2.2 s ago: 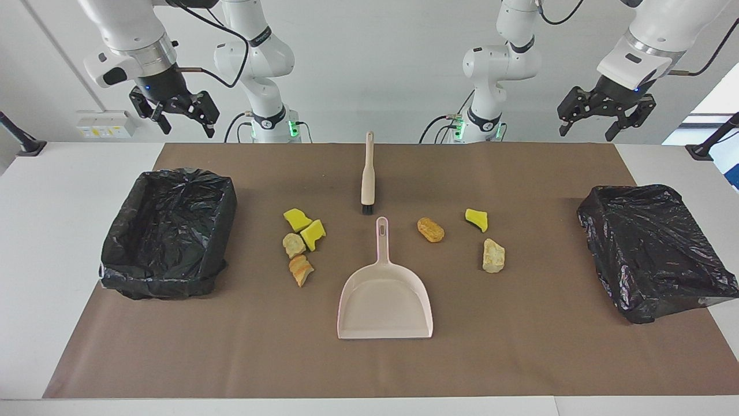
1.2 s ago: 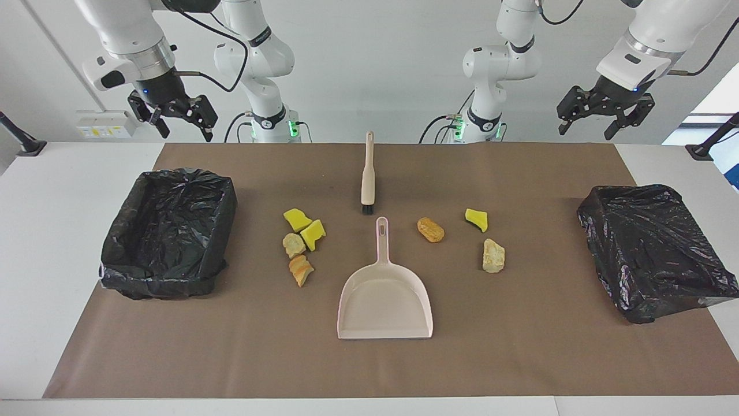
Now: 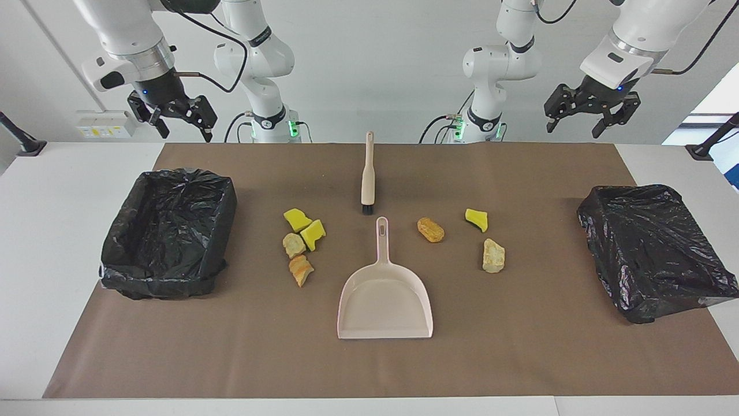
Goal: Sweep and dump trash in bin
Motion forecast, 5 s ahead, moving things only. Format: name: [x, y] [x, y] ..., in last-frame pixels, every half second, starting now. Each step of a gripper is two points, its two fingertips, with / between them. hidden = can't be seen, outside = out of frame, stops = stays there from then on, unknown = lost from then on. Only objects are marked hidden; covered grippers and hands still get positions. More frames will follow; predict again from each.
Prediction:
beige hand brush: [368, 174] [368, 174] [368, 174] [368, 174] [368, 174] [368, 174] hidden hidden hidden [449, 213] [478, 208]
orange oval bread roll: [431, 230] [431, 230] [431, 230] [431, 230] [431, 230] [431, 230] [431, 230] [431, 230] [445, 232] [454, 233] hidden
robot's left gripper: [553, 129]/[596, 133] [522, 128]/[564, 133] [456, 142]/[493, 146] [405, 152]/[438, 157] [367, 154]/[395, 159] [355, 153]/[382, 157] [361, 159]/[375, 161] [377, 159]/[385, 160] [412, 183]/[420, 183] [434, 193]/[442, 191] [470, 178]/[479, 177]
robot's right gripper: [168, 136]/[207, 139] [167, 136]/[207, 140] [167, 136]/[207, 140] [169, 138]/[209, 142] [195, 151]/[234, 154] [263, 191]/[301, 197] [329, 229]/[364, 233] [362, 237]/[396, 237] [364, 238]/[396, 236] [363, 236]/[392, 233] [371, 236]/[388, 234]

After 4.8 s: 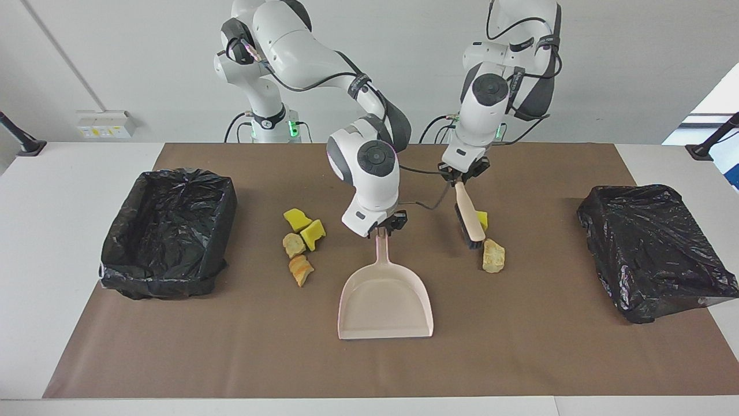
pink dustpan: [385, 291] [389, 292] [390, 291] [390, 275] [373, 234] [379, 213] [382, 209] [379, 208] [376, 208] [376, 210] [364, 217]
beige hand brush: [466, 210] [500, 208] [528, 229] [530, 243] [520, 238] [507, 229] [480, 219] [433, 202] [415, 185] [433, 181] [442, 183]
orange oval bread roll: hidden [470, 233] [470, 233] [470, 233] [470, 233] [466, 229] [446, 218] [408, 206] [390, 199] [391, 201] [382, 207]
yellow sponge piece: [477, 218] [477, 218] [477, 218] [477, 218] [477, 218] [477, 218] [463, 212] [417, 195] [395, 188] [396, 190] [390, 197]
pale bread chunk: [493, 255] [493, 255] [493, 255] [493, 255] [492, 255] [484, 251] [459, 242] [413, 232] [392, 231] [392, 230] [377, 239]
robot's left gripper: [454, 185]/[462, 184] [487, 179]/[496, 179] [519, 202]/[529, 203] [528, 216]/[537, 218] [521, 213]/[530, 215] [511, 202]/[520, 204] [484, 195]/[493, 196] [429, 176]/[437, 178] [415, 159]/[424, 161] [435, 156]/[443, 157] [440, 157]/[449, 158]
robot's right gripper: [369, 236]/[389, 234] [374, 236]/[385, 235] [374, 235]/[385, 234] [341, 224]/[352, 218] [312, 204]/[318, 195] [331, 190]/[335, 182] [332, 187]/[336, 179] [329, 187]/[334, 179] [327, 186]/[331, 178] [327, 187]/[331, 179] [318, 191]/[325, 183]

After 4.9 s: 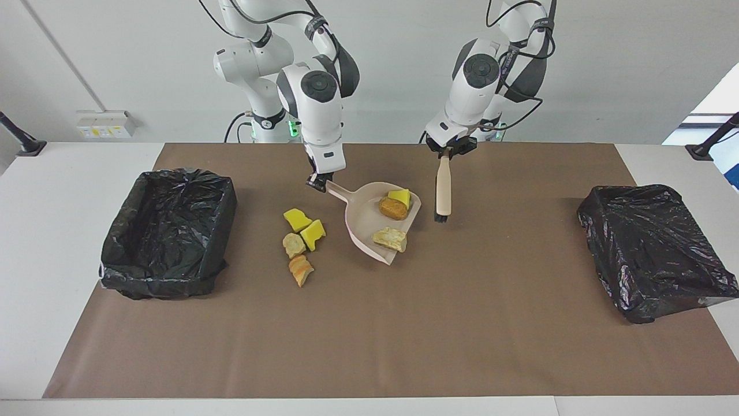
pink dustpan: [376, 217] [320, 215] [207, 206] [138, 199] [117, 196] [112, 196] [119, 199] [149, 197] [207, 204] [289, 236] [362, 265]
beige hand brush: [443, 184] [435, 178] [403, 165] [384, 160] [381, 161] [378, 159] [378, 158] [378, 158] [378, 158] [378, 158] hidden
orange oval bread roll: [394, 208] [341, 205] [228, 195] [161, 191] [147, 190] [157, 198] [169, 229] hidden [161, 230] stops
yellow sponge piece: [400, 198] [354, 195] [243, 187] [177, 184] [159, 183] [165, 187] [172, 201] hidden [188, 205] stops
pale bread chunk: [390, 238] [329, 240] [209, 234] [141, 226] [142, 222] [191, 219] [200, 220] stops
robot's left gripper: [440, 157]/[449, 158] [430, 153]/[439, 153] [397, 143]/[405, 143] [378, 140]/[386, 140] [376, 145]/[383, 145] [371, 149]/[388, 148] [383, 160]/[413, 158] [453, 165]/[488, 167] [509, 132]/[549, 135] [530, 120]/[573, 124] [531, 117]/[573, 120]
robot's right gripper: [322, 191]/[328, 183] [258, 185]/[267, 176] [150, 170]/[160, 162] [71, 158]/[83, 151] [42, 152]/[53, 144] [36, 154]/[46, 145] [36, 155]/[46, 146] [52, 121]/[67, 115] [182, 135]/[197, 133] [284, 173]/[298, 172] [360, 209]/[372, 209]

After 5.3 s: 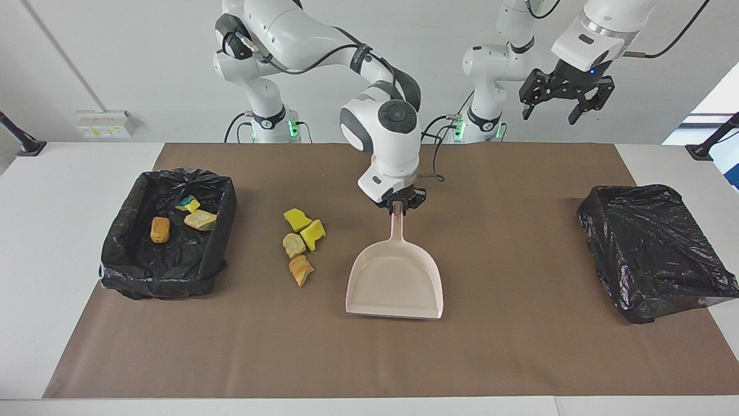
pink dustpan: [395, 270] [389, 284] stops
beige hand brush: hidden hidden hidden [378, 158] [378, 158] [378, 158] [378, 158] [378, 158] [374, 162] [343, 163] [303, 186]
robot's left gripper: [529, 116]/[572, 120] [532, 117]/[574, 120] [536, 117]/[579, 121] [536, 117]/[579, 120] [537, 117]/[579, 120] [540, 118]/[582, 120] [541, 118]/[583, 120] [543, 118]/[585, 120] [541, 118]/[584, 120] [523, 140]/[565, 144] [458, 188]/[497, 195]
robot's right gripper: [390, 213]/[402, 213] [387, 226]/[399, 227] [377, 229]/[398, 229] [366, 186]/[399, 187] [366, 142]/[394, 144] [359, 131]/[386, 132] [361, 135]/[387, 135] [369, 136]/[382, 136] [372, 138]/[379, 138] [338, 133]/[345, 133] [276, 152]/[284, 152]

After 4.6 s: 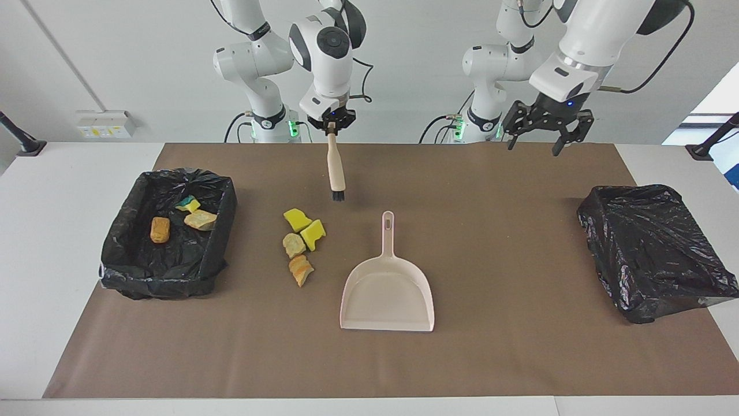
pink dustpan: [388, 285] [388, 285] [388, 285] [388, 285] [389, 288] [407, 264] [416, 239] [416, 222] [410, 218] [410, 222] [410, 226]
beige hand brush: [335, 163] [295, 192] [259, 219] [279, 220] [291, 212] [275, 193] [282, 195] [306, 199] [354, 192] [335, 196] [298, 213]
yellow sponge piece: [297, 218] [297, 218] [297, 218] [299, 218] [312, 215] [314, 214] [314, 214] [328, 214] [387, 207] [403, 211] [400, 220]
yellow sponge piece: [313, 233] [313, 233] [313, 233] [316, 233] [329, 231] [331, 230] [331, 230] [342, 234] [362, 242] stops
beige bread chunk: [293, 245] [293, 245] [293, 245] [298, 244] [310, 240] [312, 239] [312, 239] [322, 240] [341, 240] stops
robot's left gripper: [510, 149]/[552, 154] [443, 198]/[480, 205] [386, 231]/[419, 236] [377, 245]/[409, 248] [386, 252]/[398, 253] [421, 229]/[432, 233] [448, 206]/[455, 214] [442, 198]/[446, 207] [437, 198]/[440, 206] [437, 200]/[441, 208] [440, 204]/[445, 212]
robot's right gripper: [325, 135]/[333, 134] [267, 158]/[275, 157] [247, 187]/[256, 187] [273, 190]/[282, 189] [292, 180]/[300, 180] [271, 158]/[279, 159] [276, 160]/[284, 160] [298, 176]/[306, 175] [350, 161]/[357, 160] [354, 152]/[361, 150] [275, 183]/[284, 181]

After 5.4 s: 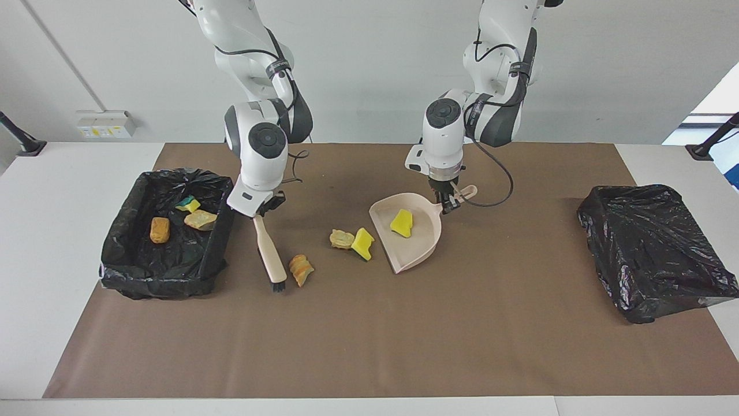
pink dustpan: [411, 229] [411, 229] [411, 229] [421, 228] [438, 227] [529, 222] [620, 223] [665, 222] [697, 219] [714, 206] [722, 194]
beige hand brush: [269, 251] [326, 232] [372, 209] [371, 187] [350, 166] [358, 165] [361, 167] [364, 172] [366, 178] [364, 183] [360, 186]
yellow sponge piece: [402, 223] [407, 220] [416, 218] [428, 218] [445, 217] [536, 212] [622, 212] [668, 211] [692, 212] [680, 226] [686, 248]
yellow sponge piece: [363, 243] [381, 236] [410, 233] [430, 235] [444, 237] [541, 234] [634, 235] [676, 235] [691, 238] [655, 250] [648, 250]
beige bread chunk: [342, 239] [363, 227] [392, 213] [409, 208] [421, 207] [504, 201] [587, 203] [631, 204] [656, 207] [649, 217] [656, 218]
golden croissant piece: [300, 269] [345, 251] [391, 236] [408, 235] [420, 233] [511, 229] [600, 230] [642, 231] [659, 232] [633, 235] [629, 235]
robot's left gripper: [441, 206]/[446, 213] [441, 205]/[446, 213] [441, 205]/[446, 212] [442, 205]/[447, 213] [471, 208]/[475, 217] [568, 199]/[576, 208] [659, 199]/[669, 208] [736, 199]/outside outside outside outside
robot's right gripper: [252, 216]/[261, 215] [311, 201]/[319, 199] [380, 172]/[387, 169] [355, 155]/[363, 153] [346, 132]/[354, 132] [355, 136]/[363, 135] [360, 138]/[367, 138] [360, 140]/[367, 140] [362, 154]/[369, 154] [359, 157]/[366, 157] [355, 159]/[362, 158]

